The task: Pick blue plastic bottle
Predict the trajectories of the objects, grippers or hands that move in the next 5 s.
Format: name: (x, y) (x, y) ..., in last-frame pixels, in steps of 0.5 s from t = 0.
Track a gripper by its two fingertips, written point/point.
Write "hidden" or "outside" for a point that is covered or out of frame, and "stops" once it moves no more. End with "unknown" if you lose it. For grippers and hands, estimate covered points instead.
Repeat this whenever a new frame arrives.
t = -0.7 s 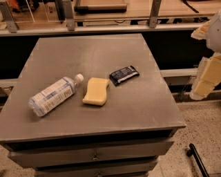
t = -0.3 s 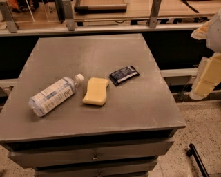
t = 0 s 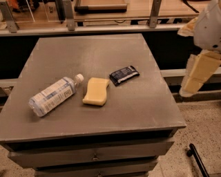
clear plastic bottle with blue label: (55, 95) (55, 95) (55, 95) (55, 95) (55, 95) (55, 95) (55, 95) (55, 95) (55, 95) (54, 94) (56, 84)
robot gripper: (185, 95)/(179, 33) (143, 88)/(125, 27) (111, 88)/(85, 27) (94, 91)/(62, 31) (93, 92)/(58, 35) (87, 95)/(48, 52) (80, 99)/(38, 68) (75, 105)/(33, 79) (71, 109)/(32, 84) (63, 104)/(41, 89) (64, 94)/(46, 80)

